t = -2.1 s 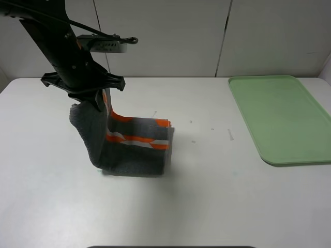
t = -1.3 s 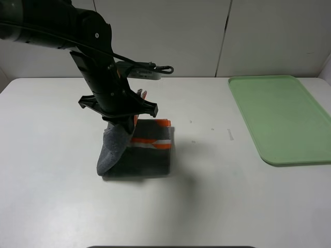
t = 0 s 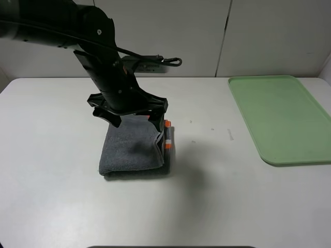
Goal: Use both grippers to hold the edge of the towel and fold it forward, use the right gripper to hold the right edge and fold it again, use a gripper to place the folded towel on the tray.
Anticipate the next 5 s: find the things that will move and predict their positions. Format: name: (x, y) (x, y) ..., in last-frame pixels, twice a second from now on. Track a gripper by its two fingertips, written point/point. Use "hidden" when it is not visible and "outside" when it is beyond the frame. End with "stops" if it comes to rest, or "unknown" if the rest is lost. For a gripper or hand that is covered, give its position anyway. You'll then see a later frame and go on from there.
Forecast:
left gripper: (117, 127)/(160, 132) (78, 114)/(127, 126) (11, 141)/(69, 155) (0, 185)/(16, 190) outside outside outside outside outside outside outside

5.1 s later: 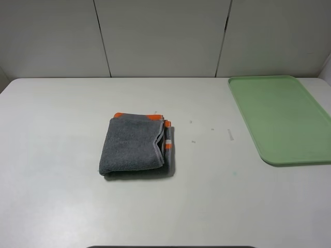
right gripper: outside outside outside outside outside (144, 123)/(186, 115) (135, 141)/(174, 135) (137, 152)/(175, 147) (137, 156)/(174, 151) (143, 155)/(158, 153) (146, 154)/(153, 153)

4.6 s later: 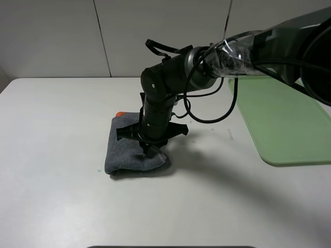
gray towel with orange stripes: (136, 145) (138, 145) (148, 141) (165, 135) (190, 125) (221, 117) (252, 105) (280, 103) (286, 106) (289, 110) (292, 113)
right gripper: (145, 154)/(153, 153) (147, 154)/(154, 152) (156, 145)/(162, 143) (169, 134)/(176, 132) (192, 121)/(198, 119) (223, 111)/(229, 110) (256, 99)/(262, 98) (284, 97)/(290, 96) (289, 101)/(295, 100) (287, 102)/(308, 100) (284, 102)/(323, 98)

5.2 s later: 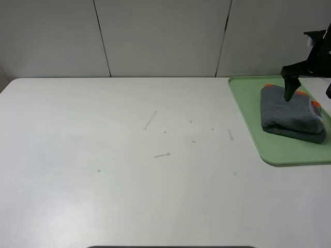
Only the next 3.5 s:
right gripper: (287, 101)/(329, 98) (296, 95)/(330, 92) outside outside outside outside outside outside

